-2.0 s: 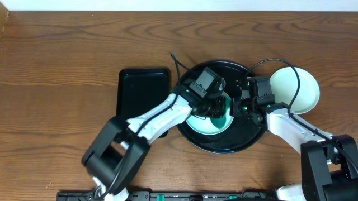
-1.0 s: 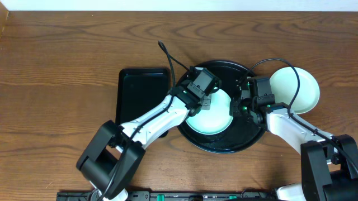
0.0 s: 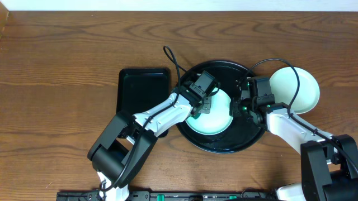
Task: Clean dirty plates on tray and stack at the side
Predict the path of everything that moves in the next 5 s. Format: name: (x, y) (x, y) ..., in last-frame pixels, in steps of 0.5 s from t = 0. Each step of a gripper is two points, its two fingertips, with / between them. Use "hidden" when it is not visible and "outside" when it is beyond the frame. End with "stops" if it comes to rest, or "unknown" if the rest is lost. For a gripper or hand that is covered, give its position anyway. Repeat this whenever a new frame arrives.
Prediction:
green sponge: (199, 104) (200, 107) (206, 111) (214, 112) (212, 109) (208, 106) (203, 103) (204, 105) (206, 109) (202, 111) (177, 106)
robot's left gripper: (199, 103)/(200, 103) (203, 106)/(204, 107) (210, 111)/(211, 111) (216, 111)/(217, 111) (208, 102)/(209, 102) (204, 94)/(205, 95) (202, 97)/(203, 98) (205, 103)/(206, 104) (207, 109)/(208, 109) (212, 110)/(213, 110) (198, 101)/(200, 101)

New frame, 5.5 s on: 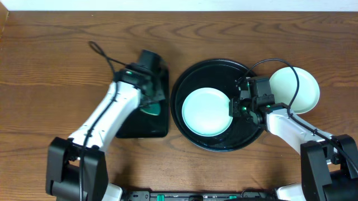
pale green plate: (207, 112) (207, 112) (207, 112) (207, 112) (207, 112) (210, 112) (217, 106) (220, 90) (204, 82) (182, 76) (162, 70)
green sponge: (152, 101) (143, 104) (134, 108) (129, 110) stops
robot's left gripper: (150, 98)/(151, 97) (127, 103)/(128, 103) (129, 110)/(130, 109) (129, 107)/(130, 107) stops
robot's right gripper: (230, 104)/(230, 104) (229, 104)/(231, 104) (230, 106)/(233, 106) (230, 109)/(232, 109) (230, 109)/(232, 109) (231, 109)/(231, 109) (244, 103)/(244, 103) (247, 85)/(247, 85) (229, 82)/(229, 82) (206, 67)/(206, 67) (185, 69)/(185, 69)

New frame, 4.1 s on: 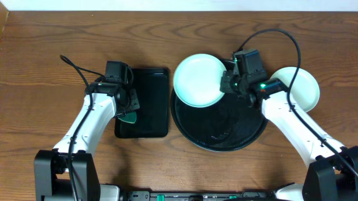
pale green plate: (200, 80) (177, 76) (160, 68) (152, 57) (146, 45) (149, 44) (154, 47) (168, 51) (193, 54) (263, 62) (312, 83)
green sponge: (129, 108) (129, 108) (129, 108) (129, 108) (129, 108) (129, 108) (129, 108) (132, 107) (135, 106) stops
robot's left gripper: (128, 106)/(129, 105) (128, 106)/(129, 106) (128, 106)/(129, 106) (128, 106)/(129, 106) (128, 106)/(129, 106) (128, 106)/(129, 106) (128, 106)/(129, 105) (128, 103)/(130, 103) (135, 103)/(136, 102) stops
robot's right gripper: (225, 78)/(225, 78) (200, 67)/(200, 67) (182, 67)/(182, 67) (174, 53)/(174, 53) (167, 41)/(167, 41) (164, 42)/(164, 42) (171, 47)/(171, 47) (181, 53)/(181, 53) (220, 47)/(220, 47) (306, 69)/(306, 69) (342, 98)/(342, 98)

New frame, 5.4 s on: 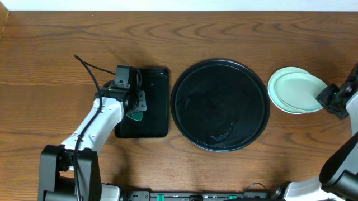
pale green plate: (301, 92) (298, 91) (297, 91) (292, 85) stops
robot's left gripper: (136, 103)/(137, 103) (136, 103)/(137, 103) (132, 104)/(141, 103) (131, 104)/(142, 102) (130, 104)/(143, 102) (127, 104)/(146, 102) stops
robot's right gripper: (327, 104)/(327, 104) (314, 97)/(329, 112) (305, 92)/(323, 109) (312, 97)/(315, 100) (299, 88)/(315, 102) (259, 93)/(282, 102) (251, 95)/(276, 100) (251, 95)/(276, 100) (252, 95)/(276, 100) (257, 86)/(287, 87) (270, 97)/(304, 93)

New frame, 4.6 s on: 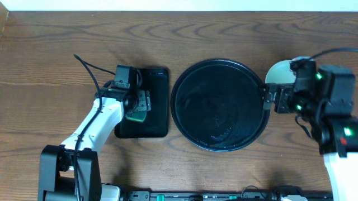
robot's right gripper: (260, 87)/(290, 87) (273, 103)/(309, 98) (281, 135)/(321, 128) (271, 142)/(306, 136) (277, 120)/(316, 111) (274, 114)/(314, 106) (259, 113)/(292, 106) (256, 117)/(287, 112) stops

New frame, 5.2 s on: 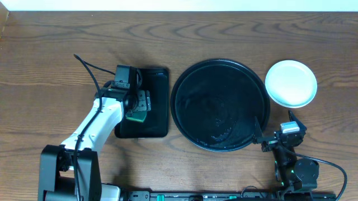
robot's left gripper: (127, 104)/(146, 102) (126, 102)/(146, 100) (110, 84)/(134, 82) (100, 93)/(125, 91) (86, 119)/(113, 117) (87, 124)/(113, 122) (73, 108)/(100, 110) (94, 106)/(116, 106) (100, 117)/(120, 112) (101, 114)/(125, 114) (101, 114)/(125, 115)

